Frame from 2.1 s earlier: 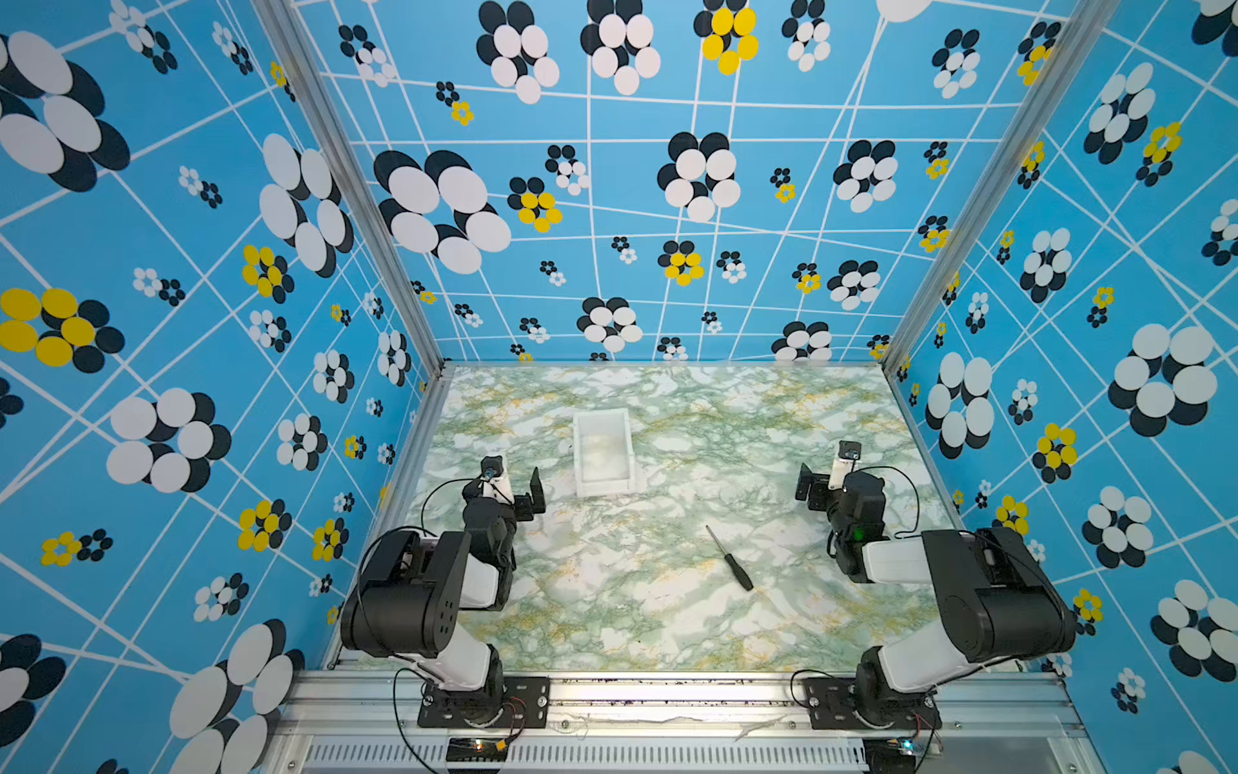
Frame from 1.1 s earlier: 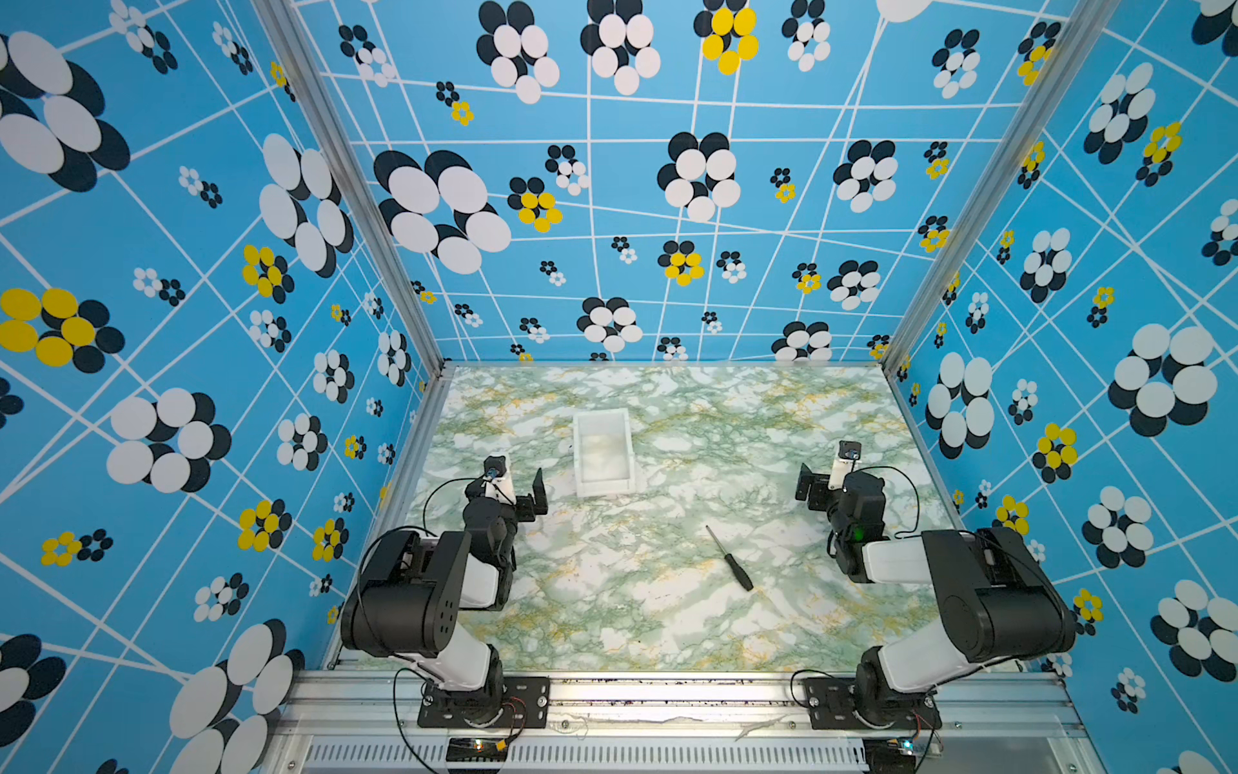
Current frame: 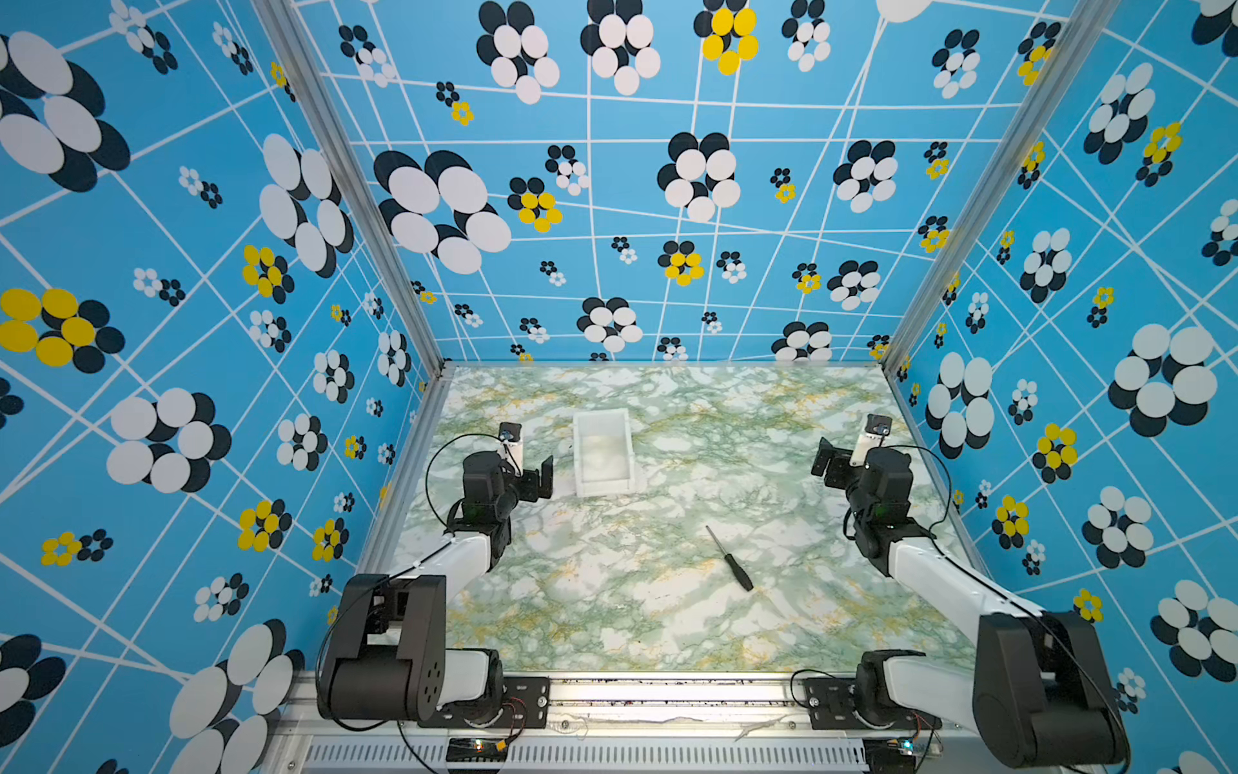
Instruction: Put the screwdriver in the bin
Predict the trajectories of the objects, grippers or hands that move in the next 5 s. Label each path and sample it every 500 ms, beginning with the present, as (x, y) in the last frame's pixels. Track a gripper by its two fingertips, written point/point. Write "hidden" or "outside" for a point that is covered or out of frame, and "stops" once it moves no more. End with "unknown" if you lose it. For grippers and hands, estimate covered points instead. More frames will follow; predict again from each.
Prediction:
black-handled screwdriver: (731, 561) (731, 561) (731, 561) (731, 561) (731, 561) (731, 561) (731, 562) (729, 565) (730, 566) (726, 552) (709, 521)
left gripper: (551, 493)/(551, 457) (541, 488)/(547, 455) (538, 465)/(547, 432) (553, 481)/(567, 448) (554, 488)/(568, 456) (555, 496)/(569, 465) (569, 510)/(589, 481) (573, 515)/(592, 488) (573, 517)/(592, 490) (568, 518)/(586, 490) (559, 516)/(577, 485)
right gripper: (812, 472)/(822, 439) (811, 479)/(809, 449) (764, 556)/(756, 529) (738, 584)/(730, 558) (733, 583)/(738, 566) (728, 583)/(745, 573) (728, 584)/(745, 579) (729, 584)/(743, 579) (730, 584)/(743, 579) (726, 571)/(739, 566) (708, 542)/(721, 536)

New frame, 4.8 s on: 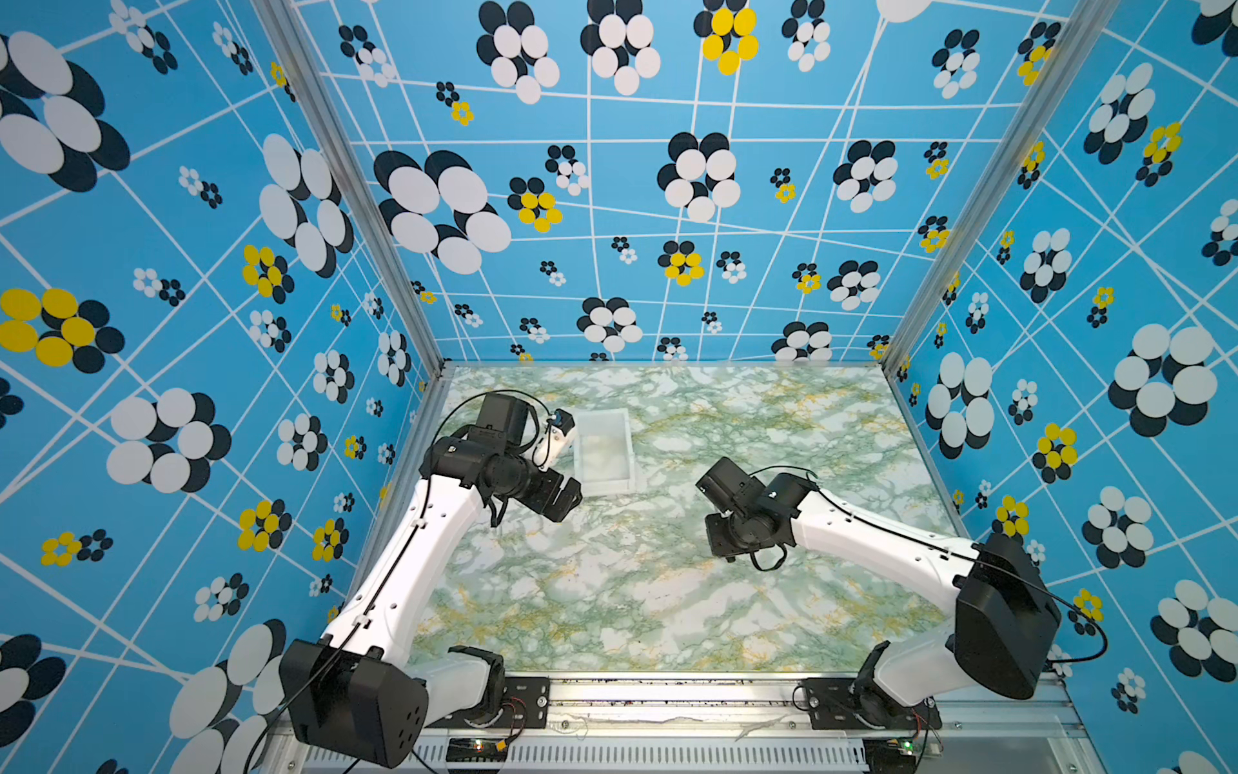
black-handled screwdriver: (720, 536) (686, 492) (645, 471) (615, 461) (612, 460) (609, 459) stops
left gripper: (563, 519)/(580, 490) (553, 512)/(570, 478) (550, 508)/(566, 473) (548, 505)/(563, 470) (549, 503)/(563, 468) (549, 501)/(565, 466) (550, 501)/(565, 466) (551, 501)/(565, 466) (551, 501)/(565, 466) (542, 498)/(556, 461) (536, 486)/(539, 448)
right gripper: (720, 557)/(733, 551) (684, 513)/(698, 507) (643, 490)/(657, 483) (613, 476)/(627, 468) (611, 476)/(624, 468) (607, 474)/(620, 467) (604, 476)/(617, 468) (603, 476)/(617, 468) (602, 478)/(621, 466) (607, 431)/(603, 403) (669, 458)/(661, 422)

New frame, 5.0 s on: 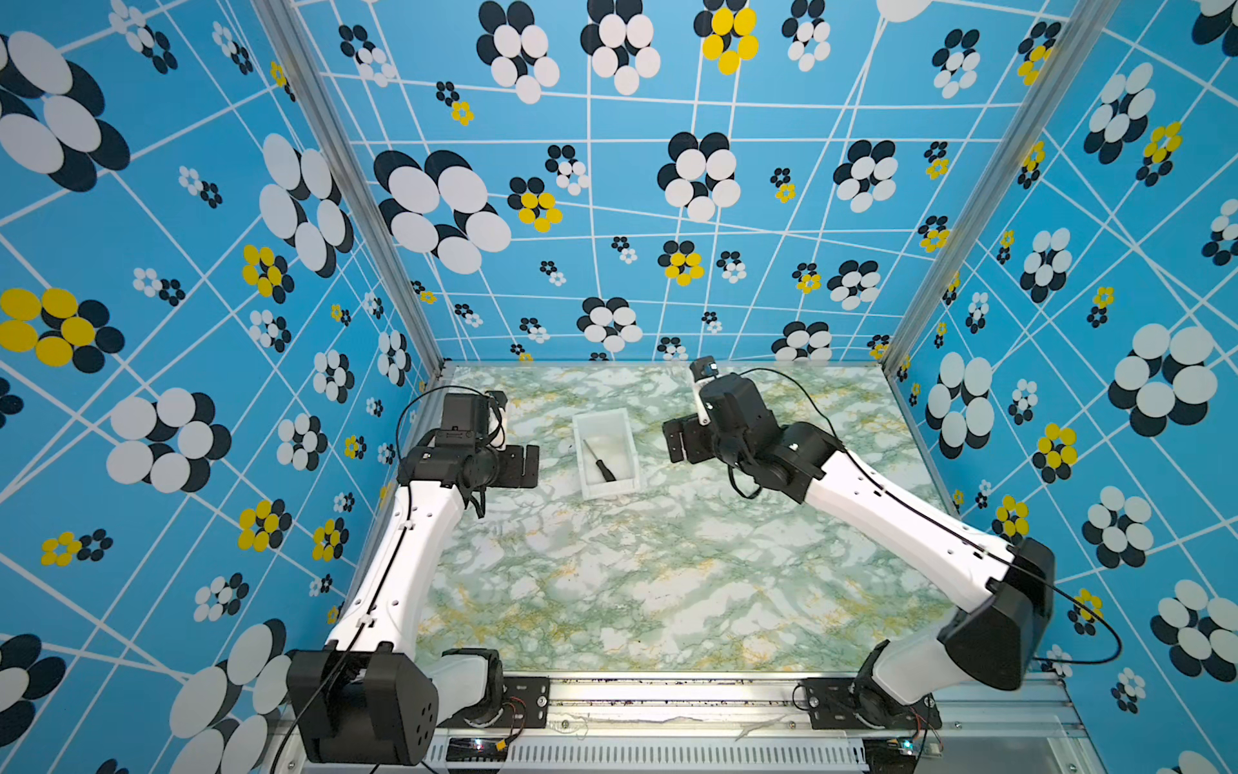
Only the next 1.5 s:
right gripper: (673, 461)/(665, 424) (773, 494)/(777, 459) (809, 501)/(819, 468) (805, 495)/(813, 459)

